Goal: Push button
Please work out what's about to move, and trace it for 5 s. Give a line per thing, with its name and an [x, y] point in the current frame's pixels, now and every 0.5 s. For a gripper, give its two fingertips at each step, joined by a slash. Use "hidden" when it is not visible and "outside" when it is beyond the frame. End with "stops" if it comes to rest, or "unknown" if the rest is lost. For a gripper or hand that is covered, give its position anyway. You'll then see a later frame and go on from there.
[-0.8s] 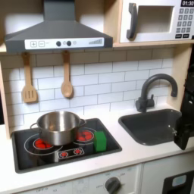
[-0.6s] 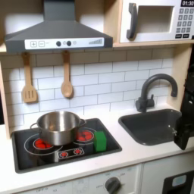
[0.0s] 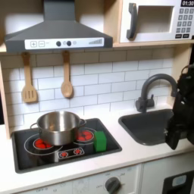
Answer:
gripper: [170, 145]/[187, 140] [157, 143]/[173, 138] [143, 137]/[160, 133] [131, 126]/[147, 122] [124, 116]/[139, 112] [121, 107]/[125, 106] [115, 100]/[115, 100] [109, 91]/[109, 91] [99, 83]/[99, 83] [92, 74]/[92, 74] [87, 69]/[87, 69]

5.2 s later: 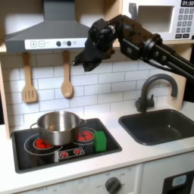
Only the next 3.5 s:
gripper: [85, 65]/[85, 65] [80, 57]/[80, 57] [75, 53]/[75, 53] [73, 49]/[73, 49] [71, 48]/[71, 48] [73, 47]/[73, 47] [72, 45]/[72, 45] [71, 40]/[71, 40]

